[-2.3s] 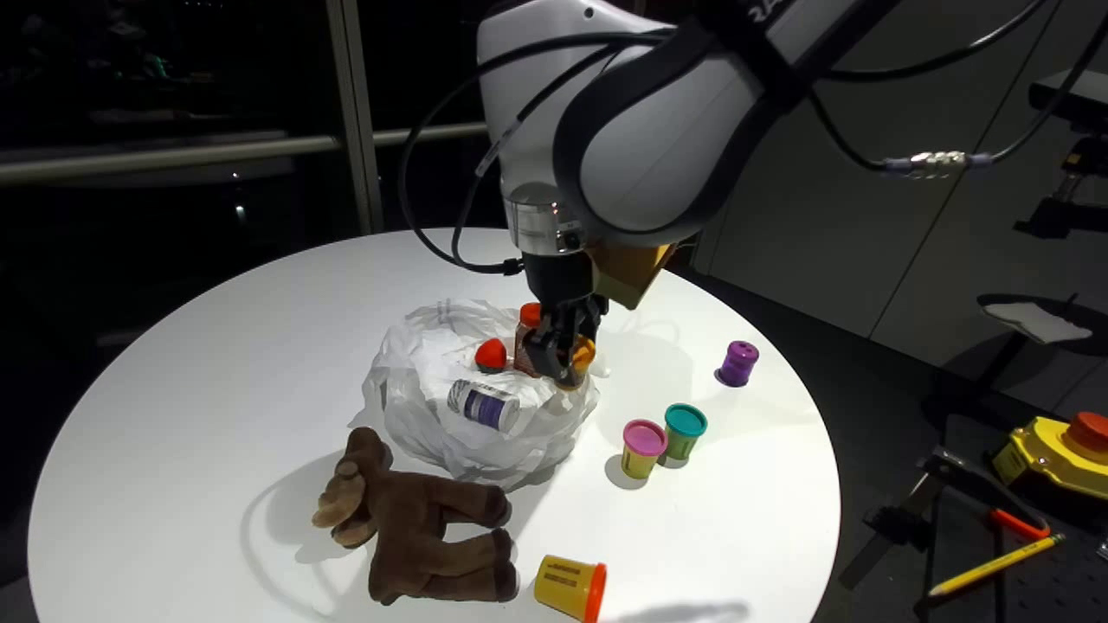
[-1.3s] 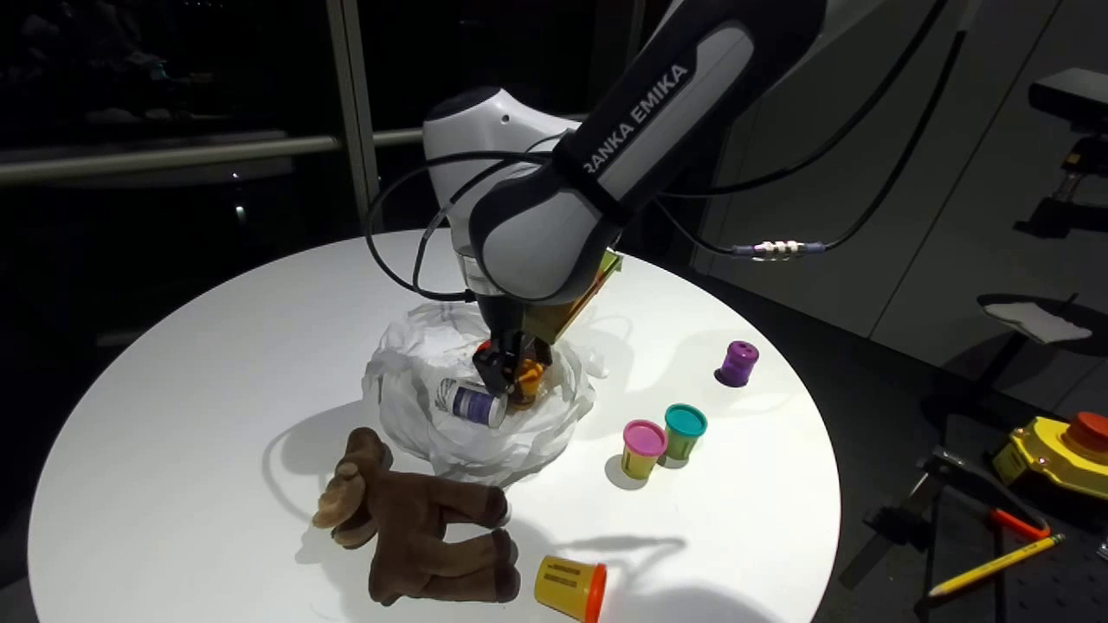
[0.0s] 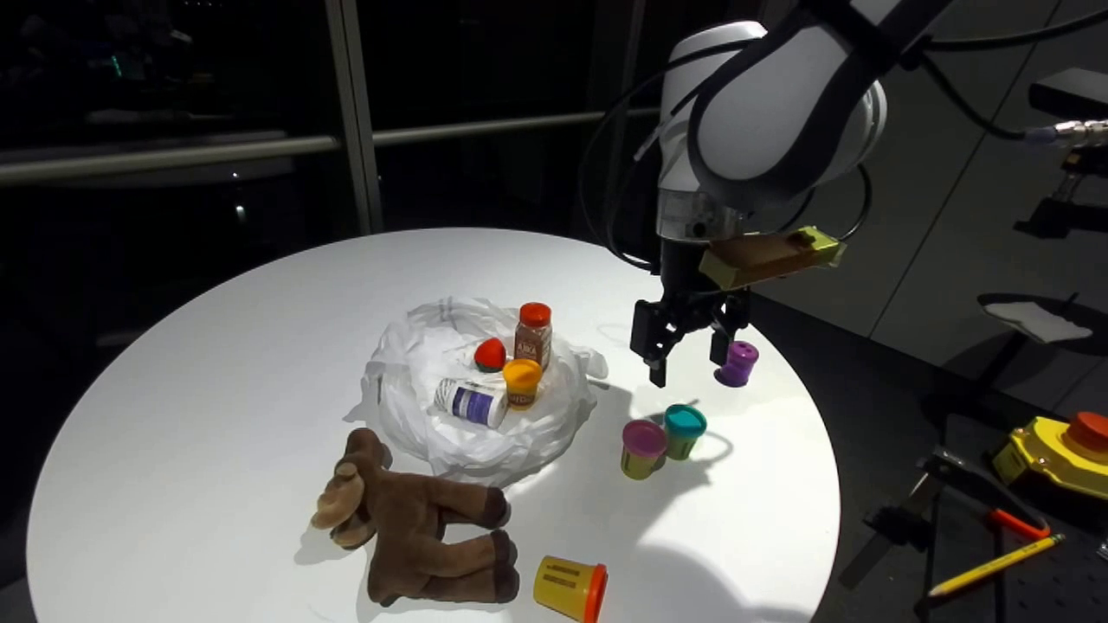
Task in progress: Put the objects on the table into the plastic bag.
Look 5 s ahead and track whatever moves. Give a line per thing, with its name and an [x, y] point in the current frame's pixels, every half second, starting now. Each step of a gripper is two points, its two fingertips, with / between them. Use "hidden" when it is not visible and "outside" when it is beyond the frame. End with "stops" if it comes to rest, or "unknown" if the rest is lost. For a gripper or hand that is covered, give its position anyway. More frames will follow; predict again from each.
small tub with teal lid: [682, 431] [682, 431] [682, 431] [682, 431] [682, 431] [682, 431] [686, 432] [683, 414] [635, 386] [557, 382] [510, 403]
gripper: [717, 362]/[662, 384] [707, 395]/[642, 404] [685, 418]/[615, 411] [697, 404]/[629, 398] [699, 410]/[630, 405] [713, 413]/[645, 409] [723, 426]/[663, 427] [711, 425]/[673, 424] [674, 363]/[634, 364] [578, 382]/[536, 386] [526, 393]/[487, 399]

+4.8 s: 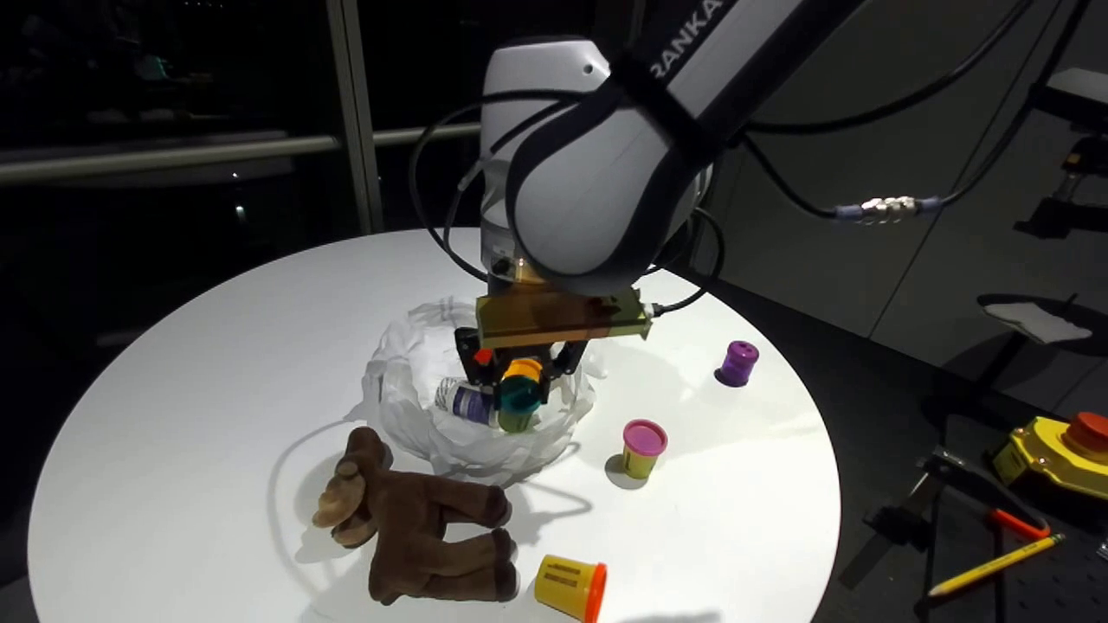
small tub with pink lid: [642, 448] [642, 448] [642, 448] [642, 448] [642, 448] [642, 448] [641, 449] [637, 440] [607, 393] [542, 348] [502, 344]
gripper: [541, 399]/[500, 405] [527, 391]/[485, 396] [567, 361]/[499, 378] [658, 348]/[605, 383] [674, 392]/[634, 426] [679, 431]/[644, 468] [653, 444]/[613, 481] [636, 435]/[615, 452] [628, 393]/[603, 411] [520, 323]/[486, 338] [471, 349]/[439, 363]

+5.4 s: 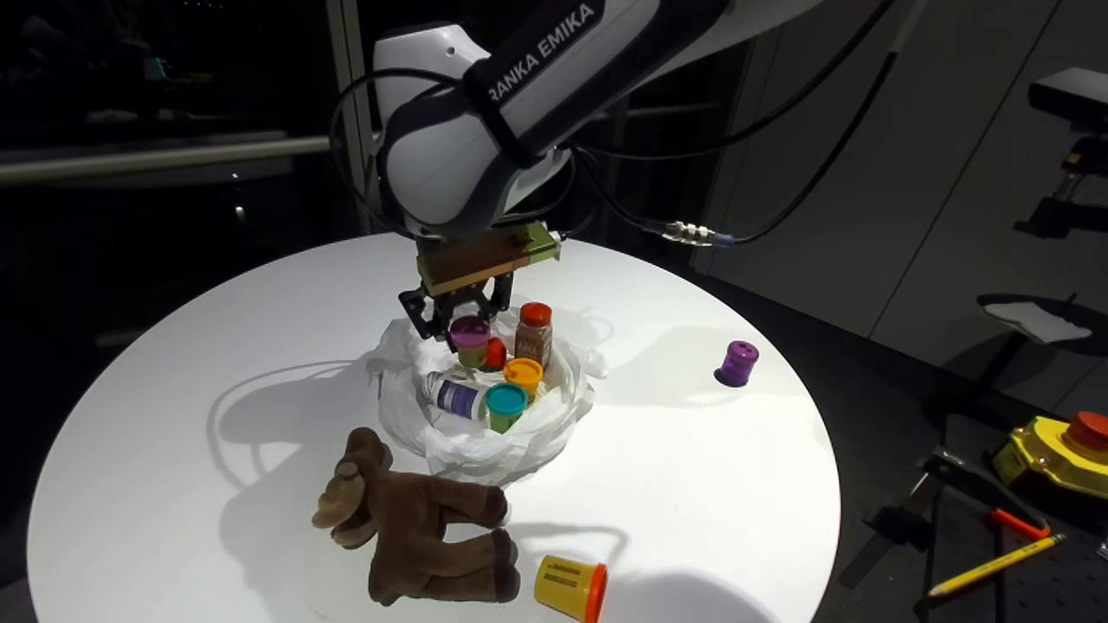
small tub with pink lid: [469, 341] [469, 346] [463, 372] stops
purple jar: [737, 363] [737, 363] [737, 363] [737, 363] [737, 363] [737, 363] [737, 363] [737, 363] [737, 363] [736, 363] [712, 345]
gripper: [484, 338]/[455, 350] [484, 346]/[456, 355] [474, 369]/[439, 380] [482, 315]/[417, 330] [573, 207]/[508, 212] [710, 208]/[657, 221] [736, 275]/[690, 286] [748, 311]/[701, 323] [762, 338]/[714, 351] [760, 355]/[717, 368] [753, 360]/[727, 367]

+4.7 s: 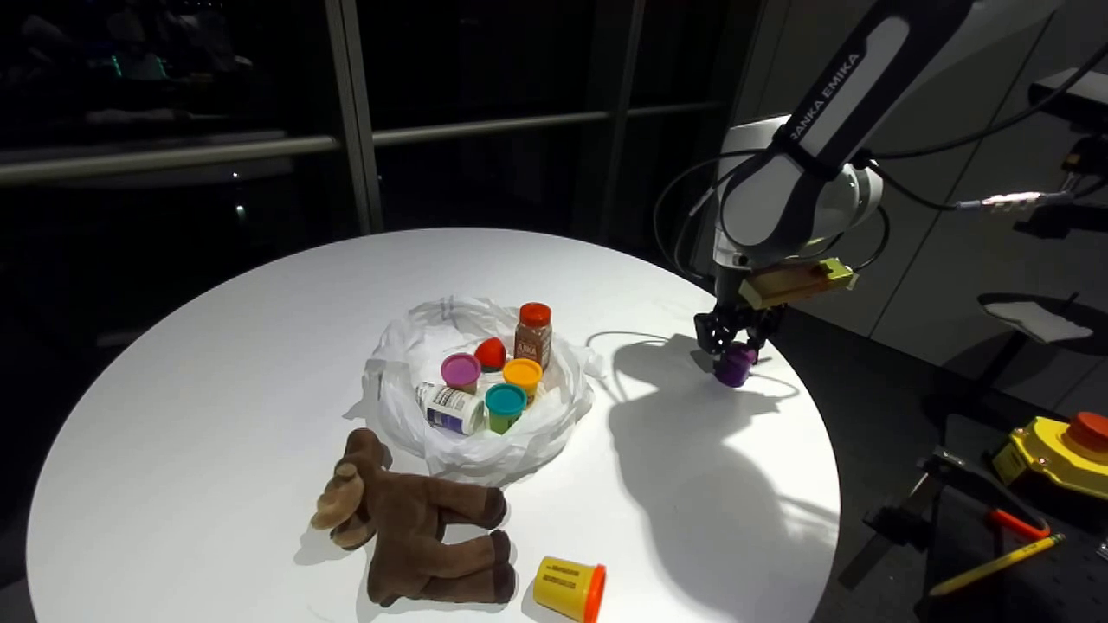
purple jar: [734, 363] [692, 329] [650, 295] [528, 353] [471, 370] [480, 339] [490, 321] [499, 333] [499, 336] hidden hidden
gripper: [752, 362]/[722, 371] [751, 344]/[724, 351] [674, 292]/[644, 301] [535, 345]/[499, 357] [475, 370]/[439, 380] [495, 312]/[463, 316] [512, 319]/[482, 324] [523, 302]/[469, 314] [482, 315]/[411, 334] [536, 370]/[467, 417] [596, 419]/[545, 479]

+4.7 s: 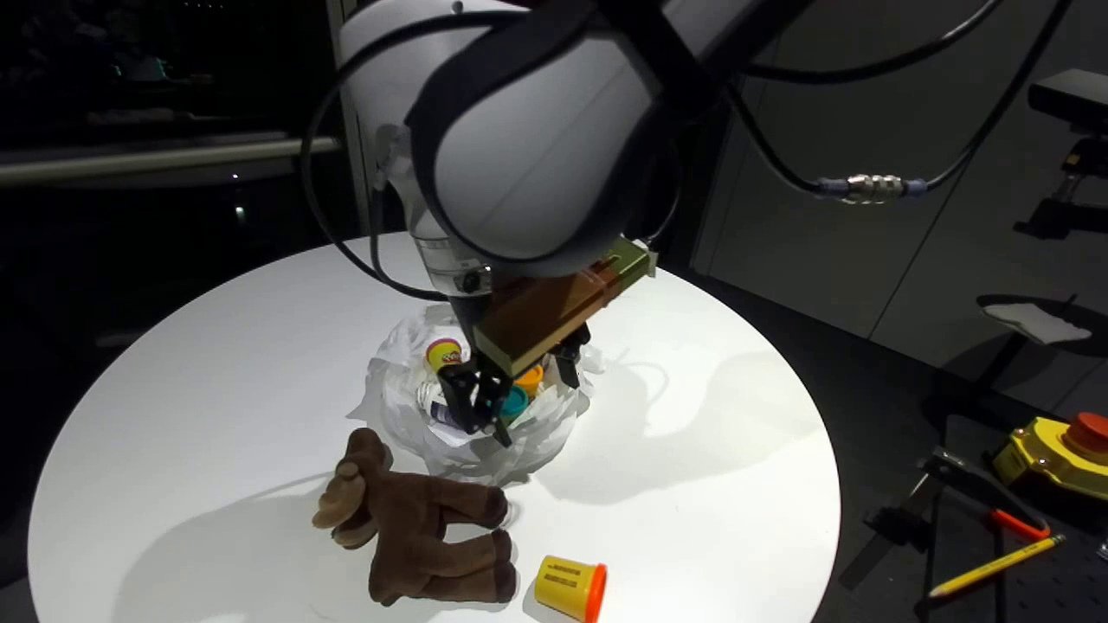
small tub with orange lid: [521, 381] hidden hidden hidden hidden hidden [521, 381] [521, 381] [521, 381] hidden [485, 396]
small tub with teal lid: [504, 408] [504, 408] [504, 408] [504, 408] [504, 408] [504, 408] [504, 408] [504, 408] [504, 408] hidden [459, 438]
small tub with pink lid: [445, 360] [445, 360] [445, 360] [445, 360] [445, 360] [445, 360] [445, 360] [445, 360] hidden hidden [412, 400]
purple jar: hidden hidden hidden hidden hidden [499, 336] hidden [499, 336] hidden hidden [466, 365]
yellow tub with red-orange lid: [570, 588] [570, 588] [570, 588] [569, 584] [569, 561] [568, 538] [497, 399] [459, 372] [400, 427] hidden [286, 512]
brown plush moose: [415, 523] [415, 523] [415, 523] [415, 523] [415, 523] [415, 523] [415, 523] [415, 523] [415, 523] [354, 567] [344, 562]
white plastic bag: [481, 391] [481, 391] [481, 391] [481, 391] [481, 391] [481, 391] [481, 391] [481, 391] [473, 398] hidden [388, 443]
white bottle with purple label: [452, 407] [452, 407] [452, 407] [452, 407] [452, 407] [452, 407] [452, 407] [452, 408] hidden hidden [407, 421]
red toy strawberry: hidden hidden hidden [490, 355] [490, 355] [490, 355] [490, 355] [490, 355] hidden hidden [459, 388]
spice jar with red cap: hidden hidden hidden hidden hidden hidden [533, 336] [533, 336] [533, 336] hidden [505, 351]
gripper: [567, 382]/[505, 435] [603, 435]/[555, 499] [614, 487]/[563, 561] [615, 551]/outside [589, 576]/outside [576, 539]/[553, 574] [508, 389]/[475, 409] [471, 348]/[440, 361] [416, 423]/[382, 437] [331, 479]/[237, 516] [385, 295]/[295, 311]

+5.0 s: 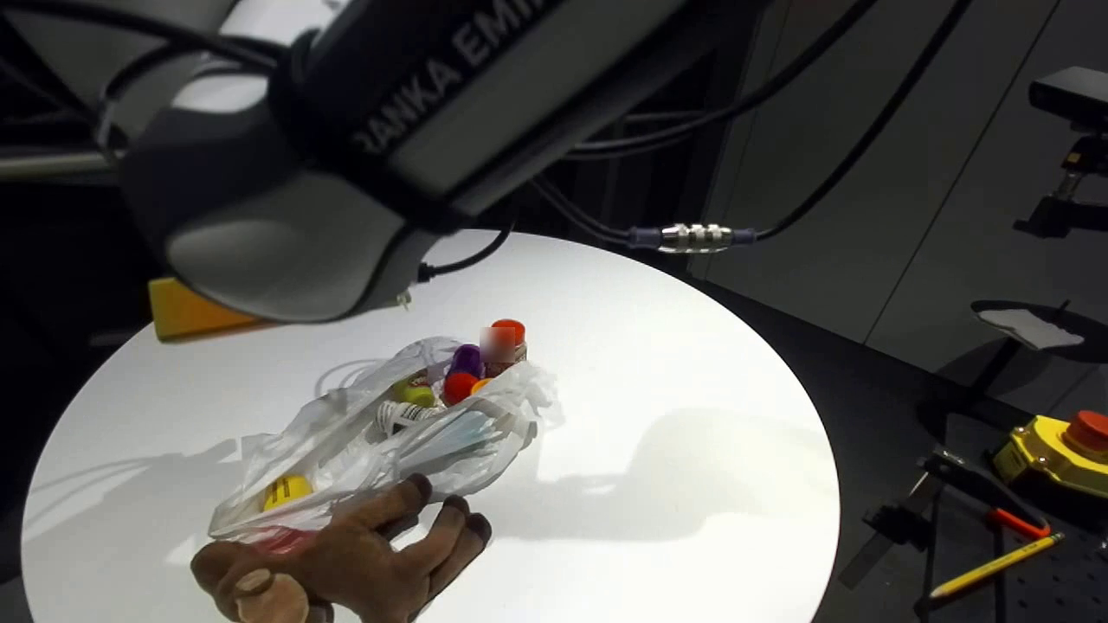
yellow tub with red-orange lid: [286, 512] [286, 512] [286, 512] [286, 512] [286, 512] [286, 512] [282, 511] [305, 499] stops
brown plush moose: [344, 562] [344, 562] [344, 562] [344, 562] [344, 562] [344, 562] [338, 561] [370, 545] [383, 483] [379, 400] [380, 337]
gripper: [385, 295]/[295, 311] [372, 243]/[258, 267] [473, 309]/[385, 356] [548, 401]/[497, 462] [540, 458]/[493, 531] [476, 499]/[413, 577] [436, 547]/outside [457, 512]/[424, 557] [530, 471]/[517, 489] [503, 370]/[485, 386] [466, 313]/[445, 325]

